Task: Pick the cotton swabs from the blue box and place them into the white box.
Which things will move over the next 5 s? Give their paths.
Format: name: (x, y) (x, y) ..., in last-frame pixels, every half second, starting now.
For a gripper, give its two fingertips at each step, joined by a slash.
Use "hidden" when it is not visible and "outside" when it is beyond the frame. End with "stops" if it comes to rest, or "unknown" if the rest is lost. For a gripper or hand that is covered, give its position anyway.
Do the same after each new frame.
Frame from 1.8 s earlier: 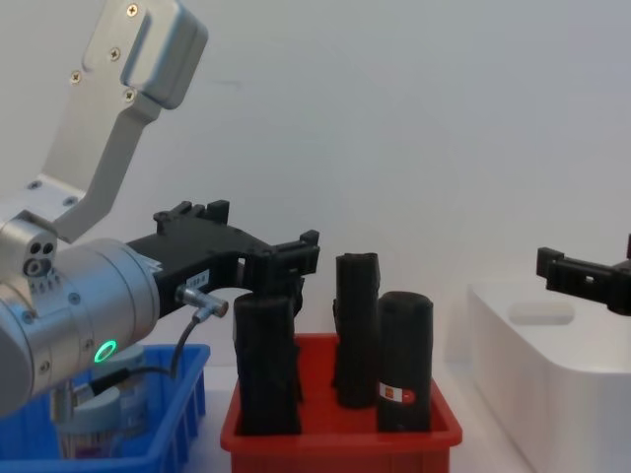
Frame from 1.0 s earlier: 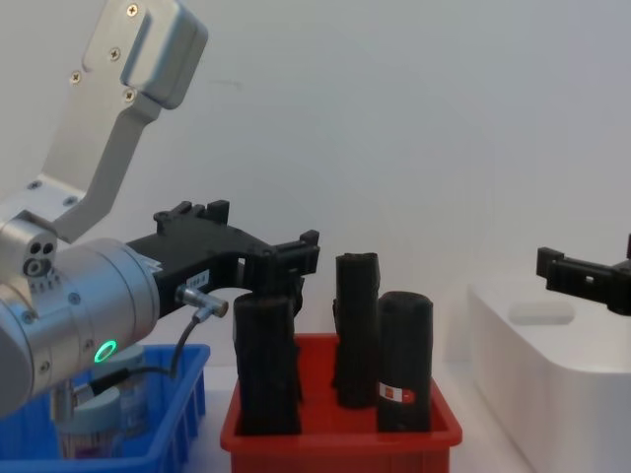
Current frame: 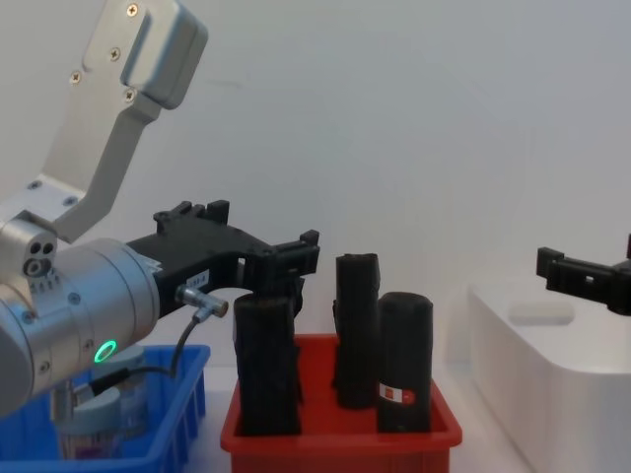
black bag roll with red label: (404, 384) (404, 384) (404, 384) (404, 384) (404, 384) (404, 384) (404, 384) (404, 384) (401, 385) (397, 377) (397, 325)
right gripper: (544, 264)/(629, 246) (529, 274)/(614, 253) (515, 285)/(598, 259) (470, 306)/(547, 275) (428, 333)/(503, 299) (397, 353)/(470, 318) (372, 362)/(442, 328) (354, 358)/(422, 325) (355, 352)/(410, 327) (359, 340)/(404, 320) (364, 282)/(410, 266)

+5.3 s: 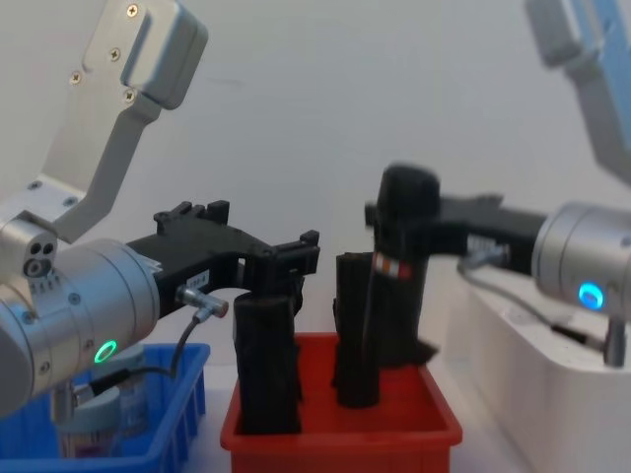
black bag roll with red label: (400, 266) (472, 150) (555, 121) (590, 189) (598, 290) (614, 379) (615, 408) (600, 410) stops
left gripper: (221, 212)/(312, 247) (221, 212)/(312, 247) (221, 212)/(312, 247) (218, 212)/(309, 247) (213, 211)/(304, 247) (175, 213)/(268, 251) (81, 250)/(167, 289) (0, 305)/(74, 346) (3, 337)/(82, 372) (18, 353)/(102, 385) (36, 366)/(115, 397)
right gripper: (372, 217)/(419, 203) (446, 101)/(497, 93) (531, 73)/(583, 66) (561, 97)/(617, 87) (559, 124)/(623, 107) (555, 142)/(629, 121) stops

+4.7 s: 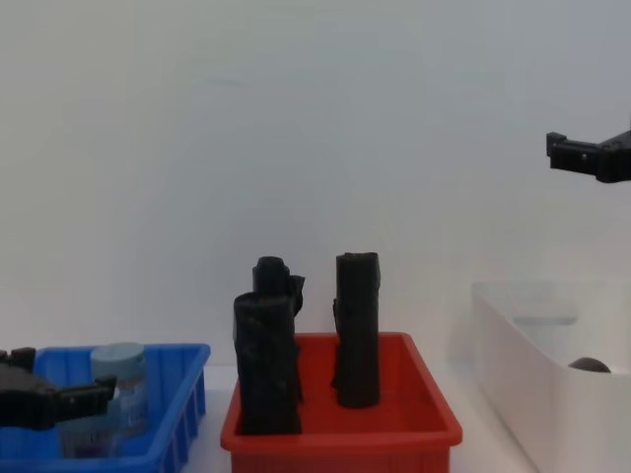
cotton swab jar with blue lid: (91, 436) (91, 436) (91, 436) (88, 434) (86, 425) (96, 378) (107, 326) hidden hidden hidden hidden
left gripper: (27, 359)/(108, 391) (43, 371)/(120, 400) (52, 383)/(126, 409) (54, 390)/(120, 412) (59, 384)/(116, 404) (70, 334)/(127, 356) (82, 279)/(141, 303) outside outside outside outside
right gripper: (552, 146)/(629, 123) (552, 146)/(629, 123) (552, 146)/(629, 123) (552, 146)/(629, 123) (552, 146)/(629, 123) (551, 145)/(629, 122) (526, 151)/(604, 124) (466, 167)/(536, 132) (406, 183)/(468, 140) (366, 184)/(425, 136) (357, 165)/(420, 114)

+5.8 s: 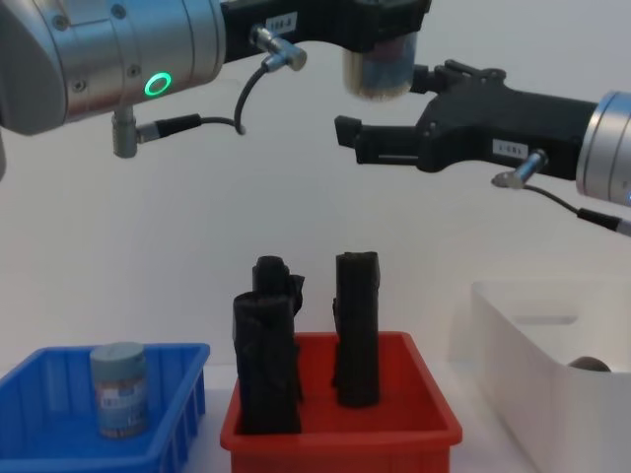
cotton swab jar with blue lid: (382, 39) (386, 49) (392, 54) (396, 53) (410, 53) (432, 53) (511, 93) (582, 167) (595, 278) (572, 367) hidden
left gripper: (370, 0)/(425, 0) (376, 0)/(431, 9) (382, 1)/(436, 14) (383, 1)/(440, 16) (370, 0)/(444, 20) (352, 0)/(450, 28) stops
right gripper: (342, 133)/(413, 79) (344, 114)/(415, 61) (345, 96)/(409, 51) (348, 86)/(400, 52) (362, 88)/(414, 55) (386, 93)/(438, 60) (466, 133)/(519, 104) (540, 200)/(592, 178) (569, 260)/(626, 242) (563, 284)/(629, 265) (560, 291)/(629, 271)

